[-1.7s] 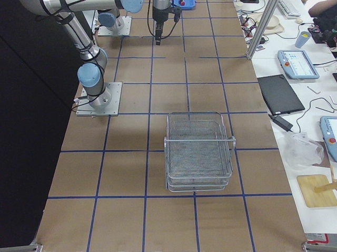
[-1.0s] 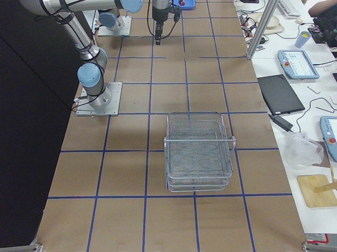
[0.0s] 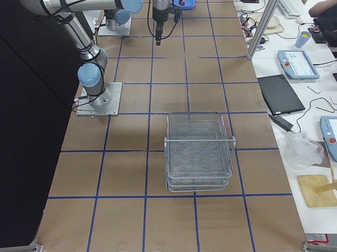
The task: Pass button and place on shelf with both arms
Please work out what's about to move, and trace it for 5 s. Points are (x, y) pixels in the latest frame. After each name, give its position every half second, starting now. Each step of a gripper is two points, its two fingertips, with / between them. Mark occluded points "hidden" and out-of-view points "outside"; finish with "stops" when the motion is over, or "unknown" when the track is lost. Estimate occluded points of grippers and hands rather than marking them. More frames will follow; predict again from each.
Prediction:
right gripper: (158, 45)/(158, 41) (158, 45)/(157, 41) (157, 46)/(157, 41) (156, 44)/(154, 39) (153, 40)/(149, 35) (152, 37)/(148, 32) (152, 34)/(148, 30) (153, 32)/(149, 27) (155, 30)/(152, 26) (160, 28)/(157, 24) (165, 26)/(162, 23)

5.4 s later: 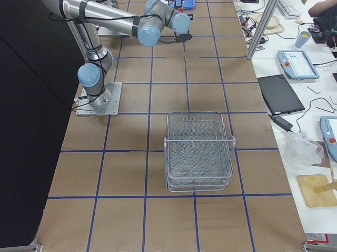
red push button: (180, 9) (180, 15) (180, 16) stops
right gripper: (170, 24)/(166, 21) (179, 25)/(174, 24) (180, 25)/(174, 24) (180, 25)/(174, 24) (180, 25)/(174, 24) (181, 24)/(175, 24) (181, 22)/(175, 22) (182, 20)/(175, 20) stops
left gripper: (176, 7)/(181, 7) (176, 13)/(181, 12) (176, 15)/(181, 14) (175, 16)/(181, 15) (175, 16)/(181, 16) (175, 16)/(181, 16) (175, 16)/(181, 16) (175, 16)/(181, 16) (175, 16)/(181, 16) (174, 15)/(182, 15) (170, 13)/(184, 12)

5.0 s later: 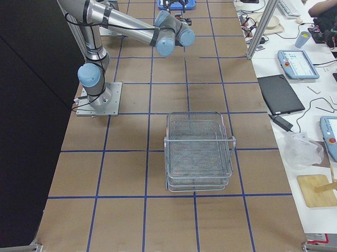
red push button: (179, 18) hidden hidden (186, 85) (195, 109) (197, 117) (197, 121) stops
right gripper: (181, 19)/(177, 19) (182, 32)/(179, 31) (183, 56)/(182, 53) (185, 85)/(186, 83) (195, 110)/(196, 107) (197, 118)/(198, 115) (198, 122)/(198, 119) (195, 119)/(196, 115) (193, 117)/(194, 111) (187, 102)/(188, 95) (178, 79)/(178, 74)

